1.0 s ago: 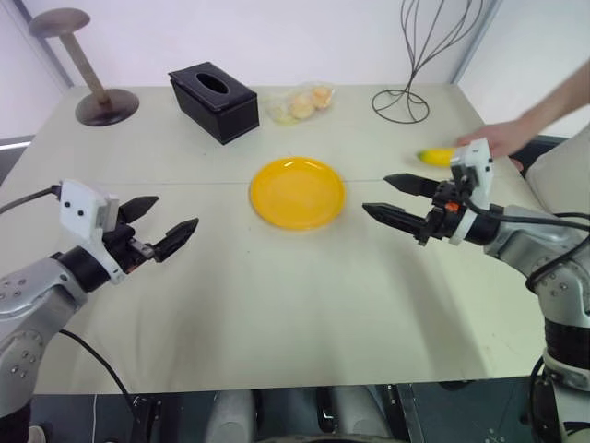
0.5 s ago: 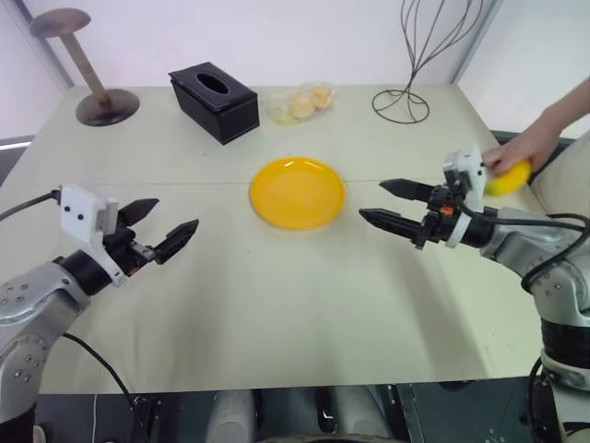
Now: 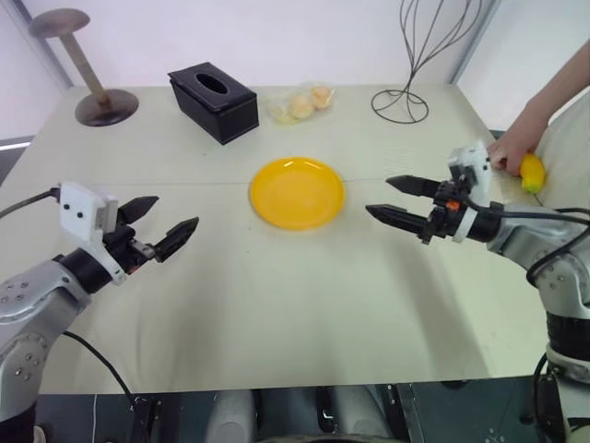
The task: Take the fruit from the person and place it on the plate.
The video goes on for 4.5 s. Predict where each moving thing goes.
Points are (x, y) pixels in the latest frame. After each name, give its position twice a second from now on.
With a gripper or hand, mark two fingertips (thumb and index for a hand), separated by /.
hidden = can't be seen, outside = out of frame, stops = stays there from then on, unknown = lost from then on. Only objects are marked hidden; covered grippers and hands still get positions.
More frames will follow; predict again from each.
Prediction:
yellow banana: (532, 172) (469, 140) (412, 131) (355, 122) (313, 117) (314, 112) (316, 106) (302, 124) (288, 164) (282, 167)
left gripper: (159, 197)/(198, 218) (158, 194)/(198, 214) (159, 178)/(200, 200) (160, 163)/(202, 186) (165, 149)/(206, 174) (166, 153)/(207, 177) (167, 157)/(208, 180) (154, 162)/(197, 183) (144, 166)/(189, 184) (143, 167)/(188, 185)
right gripper: (385, 180)/(365, 207) (377, 175)/(357, 204) (355, 161)/(341, 179) (333, 148)/(324, 154) (311, 130)/(306, 126) (305, 126)/(300, 121) (299, 122)/(293, 116) (282, 139)/(276, 134) (272, 177)/(267, 173) (271, 176)/(266, 172)
hand on the left: (513, 174)/(489, 161) (489, 149)/(466, 132) (427, 125)/(408, 116) (365, 102)/(350, 100) (320, 86)/(307, 90) (322, 77)/(309, 84) (325, 68)/(311, 77) (410, 120)/(399, 115) (516, 162)/(509, 162) outside

